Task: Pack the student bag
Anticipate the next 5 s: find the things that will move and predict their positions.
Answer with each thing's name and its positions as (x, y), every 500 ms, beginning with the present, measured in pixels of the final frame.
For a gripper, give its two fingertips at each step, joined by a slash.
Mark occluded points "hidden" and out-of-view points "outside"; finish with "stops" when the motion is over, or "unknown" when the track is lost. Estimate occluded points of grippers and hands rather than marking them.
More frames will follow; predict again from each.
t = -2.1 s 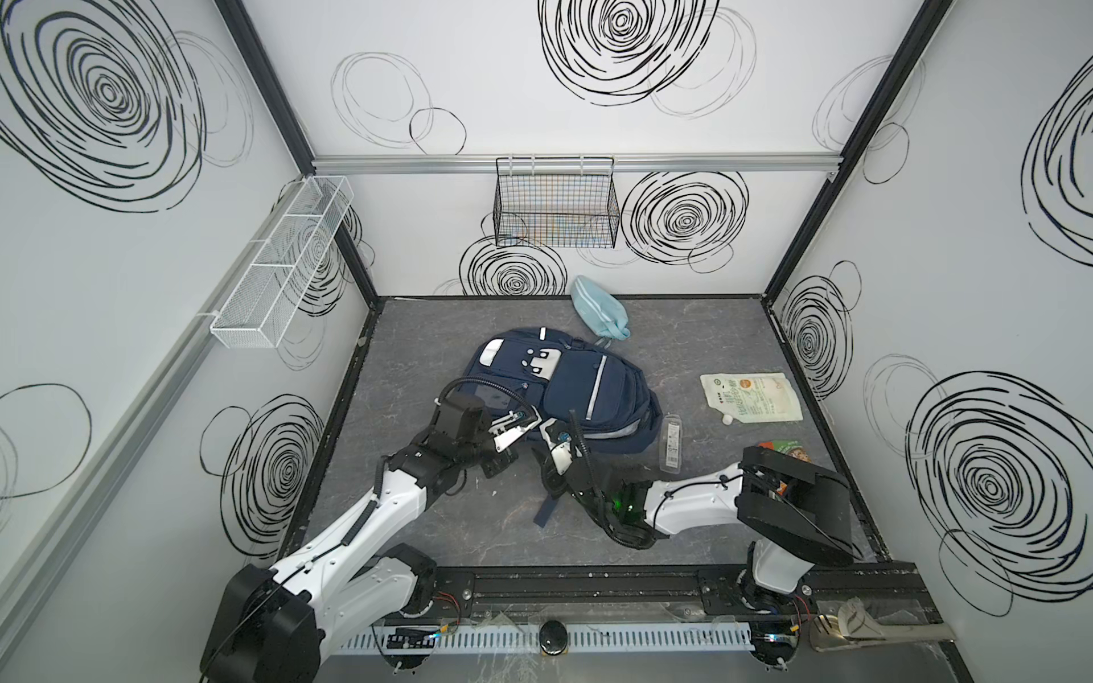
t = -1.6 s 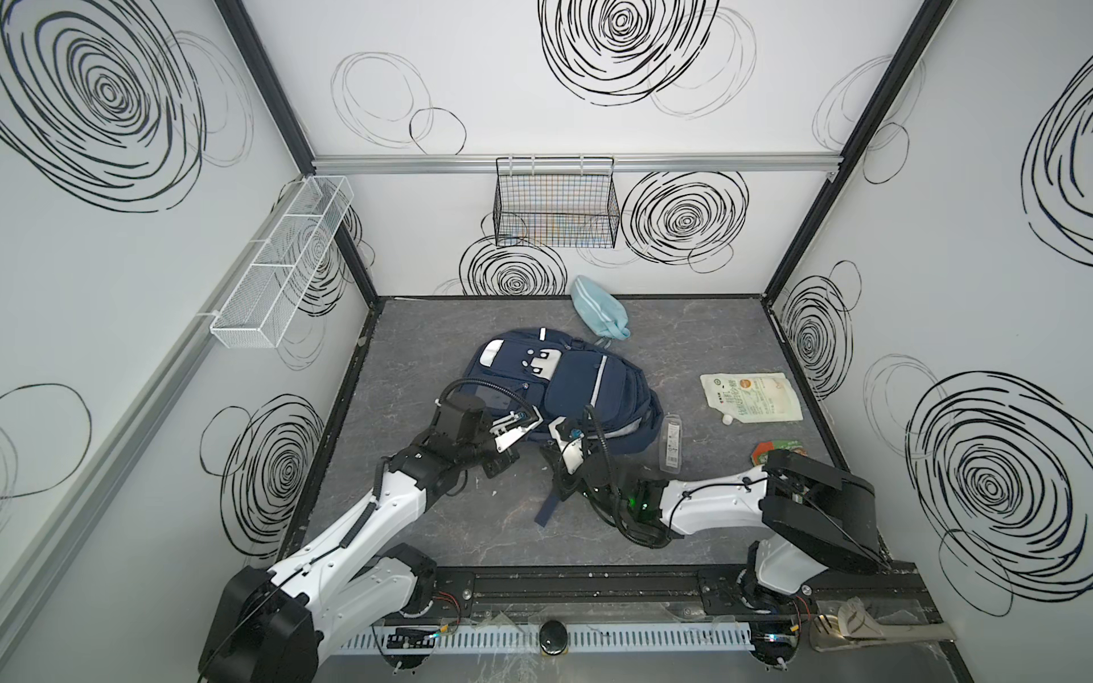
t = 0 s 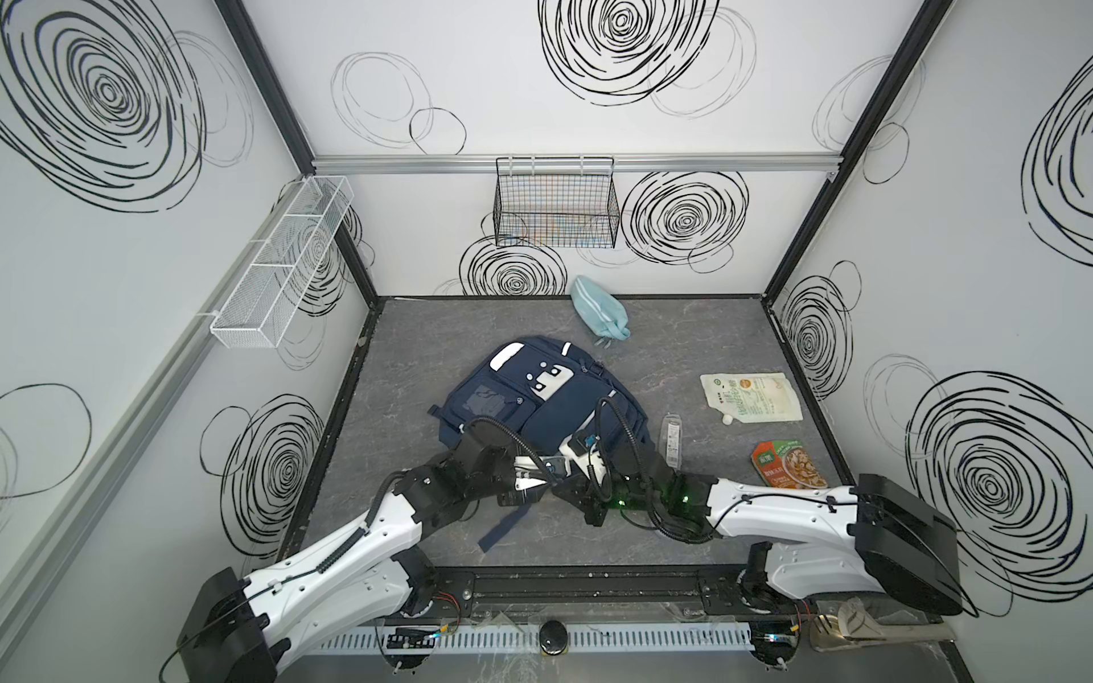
navy blue backpack: (545, 410) (541, 408) (535, 408) (528, 412) (527, 412) (523, 414) (518, 424) (516, 422) (516, 436) stops
left gripper: (550, 482)/(550, 487) (541, 482)/(541, 487) (540, 476)/(541, 482) (560, 489)/(560, 494) (549, 486)/(551, 491) (535, 483)/(536, 488) (545, 496)/(547, 501) (535, 492)/(537, 497) (517, 487)/(520, 492) (552, 499)/(554, 505) (543, 503)/(544, 508)
right gripper: (555, 483)/(558, 478) (562, 478)/(565, 473) (579, 478)/(582, 473) (572, 486)/(575, 481) (576, 474)/(579, 469) (591, 469)/(594, 464) (580, 483)/(582, 478) (587, 466)/(590, 460) (591, 474)/(594, 469) (581, 484)/(585, 478) (589, 471)/(593, 465)

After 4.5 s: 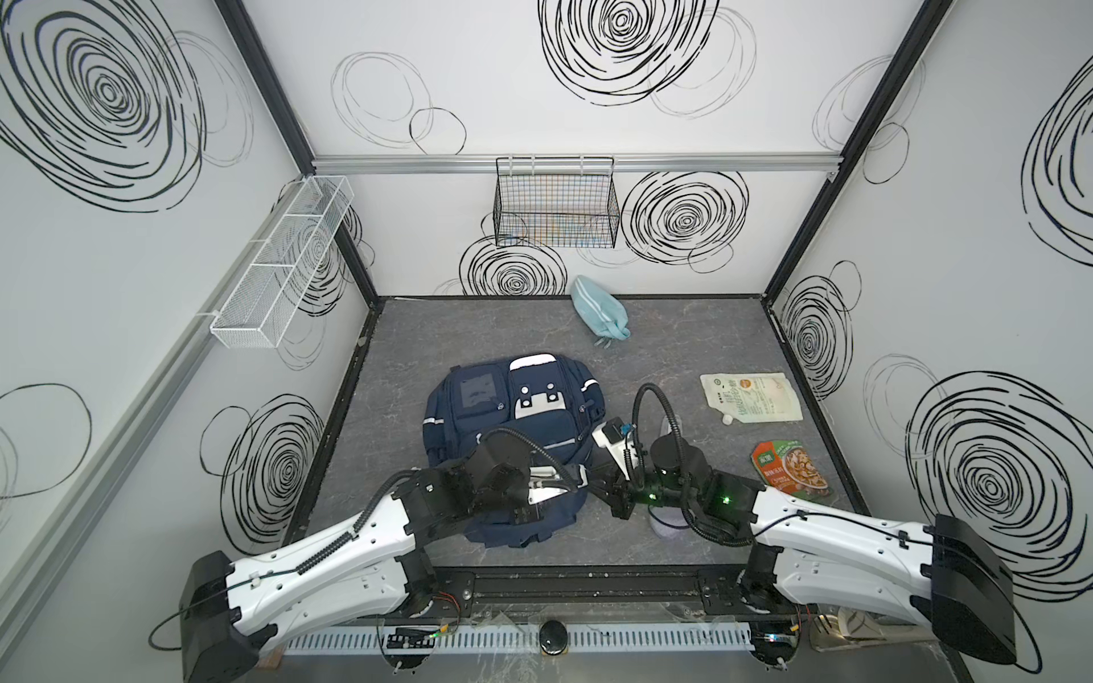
left gripper: (555, 500)/(557, 505) (542, 503)/(544, 508) (529, 506)/(530, 511) (527, 487)/(536, 498) (540, 455)/(540, 473) (566, 445)/(558, 464) (588, 442)/(582, 461) (556, 432)/(554, 442) (550, 426)/(548, 435) stops
right gripper: (581, 485)/(584, 478) (590, 470)/(593, 464) (599, 455)/(603, 449) (616, 436)/(618, 428) (601, 445)/(602, 433) (599, 444)/(601, 433) (612, 427)/(614, 417) (587, 413)/(590, 401) (573, 423)/(575, 416) stops

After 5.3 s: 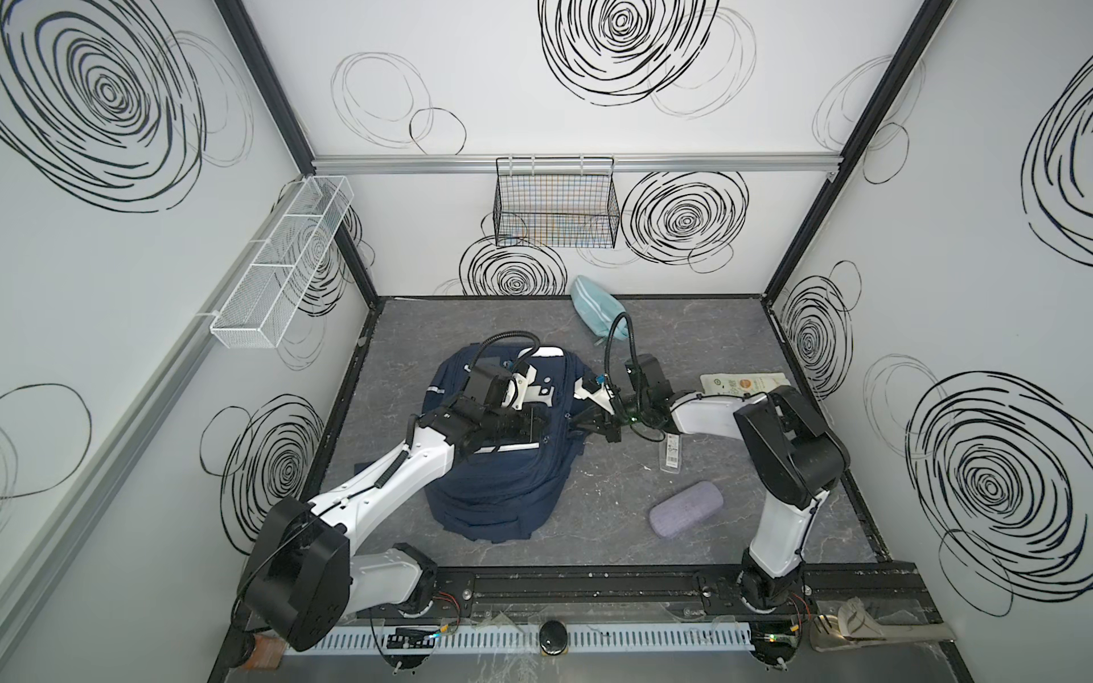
left gripper: (548, 420)/(548, 429) (548, 418)/(548, 426) (547, 416)/(547, 425) (545, 415)/(545, 423) (545, 408)/(546, 416) (545, 391)/(546, 399) (548, 373)/(549, 379) (546, 392)/(546, 398) (544, 410)/(542, 417) (543, 421)/(540, 428) (543, 419)/(541, 427)
right gripper: (569, 423)/(570, 417) (566, 426)/(568, 419) (565, 425)/(566, 418) (564, 422)/(565, 415) (565, 426)/(567, 419) (563, 441)/(566, 434) (564, 450)/(568, 443) (567, 444)/(571, 437) stops

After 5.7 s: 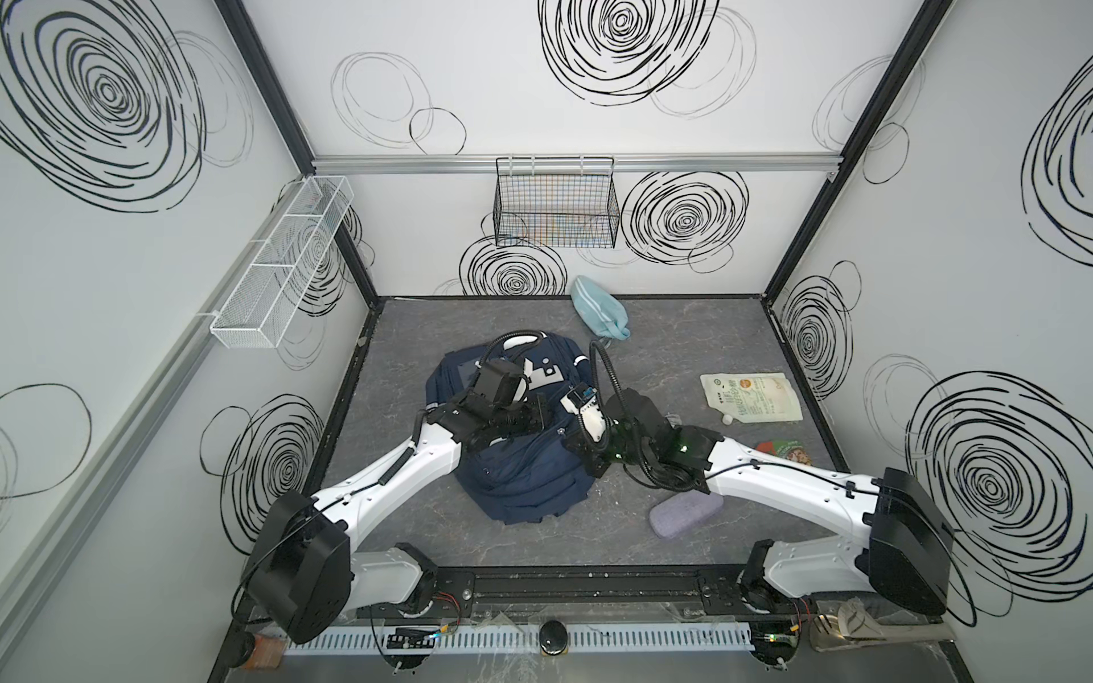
navy blue backpack: (512, 425) (511, 422) (510, 419) (506, 419) (494, 431) (488, 436) (488, 434) (493, 428) (498, 424) stops
left gripper: (543, 417)/(543, 425) (532, 398)/(533, 406) (521, 379)/(522, 386) (512, 360)/(514, 367) (511, 343)/(513, 350) (528, 384)/(528, 390) (540, 427)/(537, 434) (532, 417)/(530, 424) (524, 399)/(525, 406) (521, 389)/(523, 396) (524, 398)/(524, 405)
right gripper: (562, 441)/(565, 434) (549, 446)/(553, 440) (536, 452)/(541, 446) (525, 459)/(530, 454) (522, 476)/(526, 470) (528, 484)/(531, 477) (540, 481)/(543, 474) (547, 470)/(550, 463) (534, 464)/(538, 458) (511, 464)/(514, 459) (564, 444)/(581, 435)

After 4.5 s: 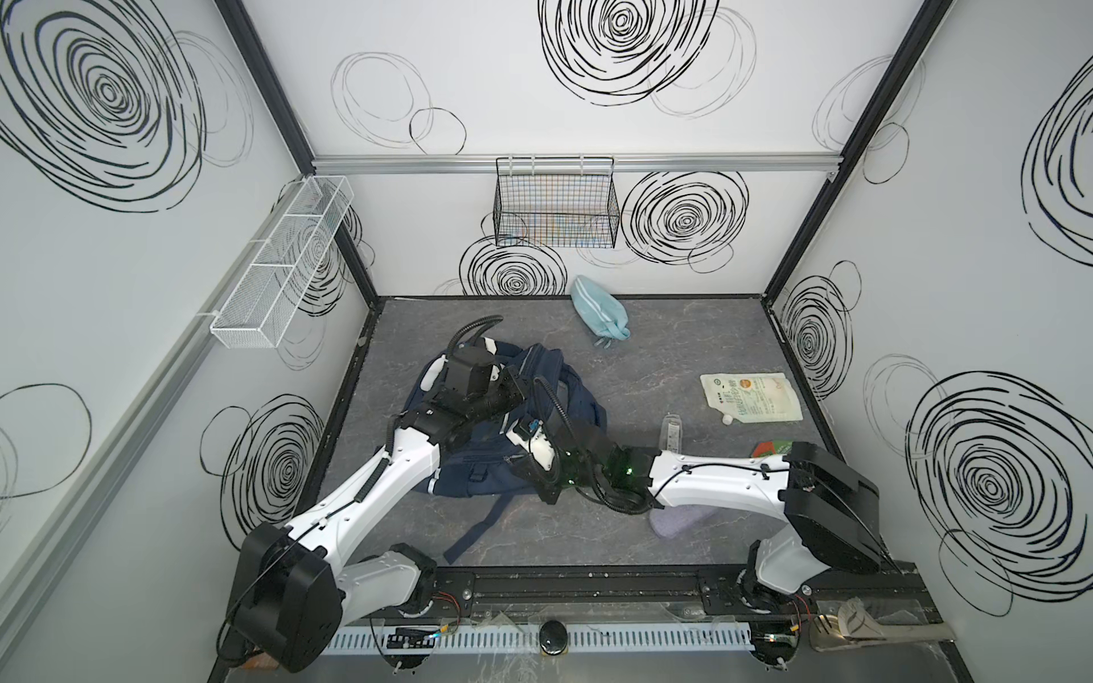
light blue pencil pouch: (599, 309) (599, 309) (599, 309) (599, 309) (599, 309) (610, 336) (634, 381) (637, 390) stops
left gripper: (521, 389)/(523, 396) (524, 398)/(524, 405) (528, 408)/(528, 415) (538, 399)/(537, 406) (538, 393)/(538, 400) (538, 389)/(538, 396) (535, 391)/(535, 398) (533, 390)/(533, 397) (536, 394)/(536, 402) (555, 399)/(549, 414) (560, 408)/(553, 419)
right gripper: (511, 464)/(514, 459) (564, 444)/(581, 435) (623, 345)/(620, 330) (619, 319)/(617, 307) (608, 314)/(606, 307) (628, 343)/(628, 336) (622, 341)/(622, 335) (623, 357)/(623, 350) (627, 356)/(627, 348) (631, 375)/(631, 362) (637, 386)/(637, 374)

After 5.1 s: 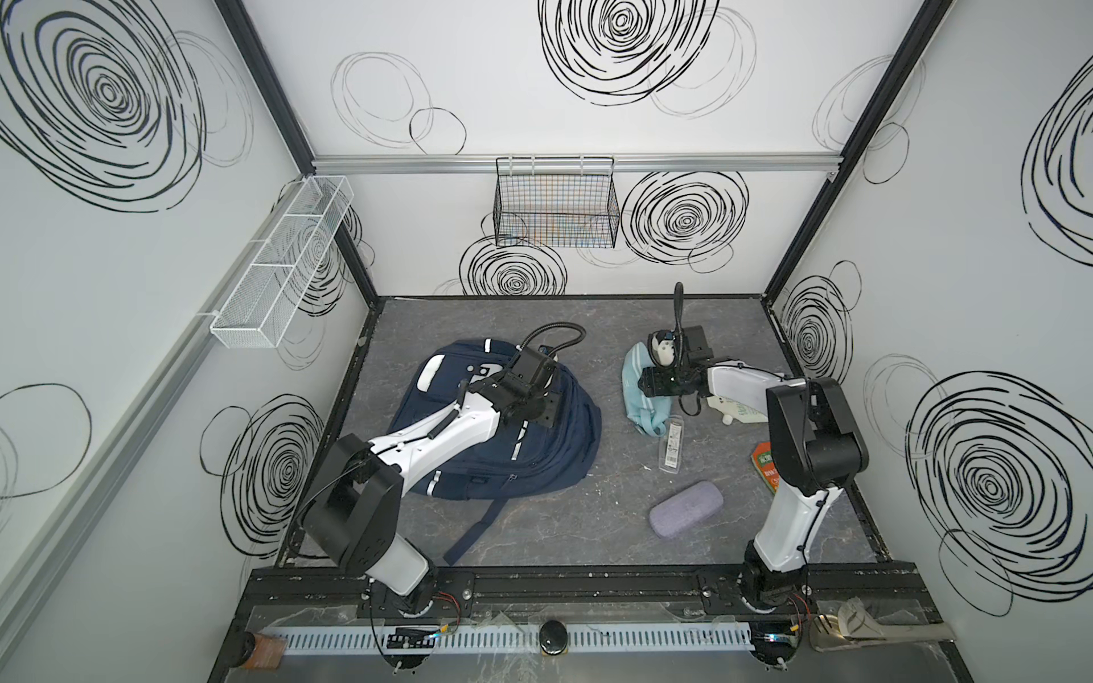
light blue pencil pouch: (646, 389) (639, 381) (581, 386) (555, 410) hidden hidden hidden hidden hidden hidden hidden
left gripper: (560, 410)/(553, 420) (539, 392)/(537, 399) (522, 383)/(522, 390) (528, 384)/(528, 391) (527, 383)/(527, 390) (525, 382)/(525, 389) (523, 381)/(523, 388) (521, 380)/(521, 387) (531, 380)/(531, 389) (561, 402)/(557, 416) (591, 449)/(579, 470)
right gripper: (639, 388)/(639, 376) (637, 378)/(639, 371) (576, 382)/(576, 375) (551, 397)/(551, 390) (546, 393)/(546, 385) (546, 387)/(546, 377) (546, 386)/(546, 376) (555, 387)/(557, 376) (600, 391)/(600, 375) (651, 436)/(645, 416) (683, 485)/(680, 468)

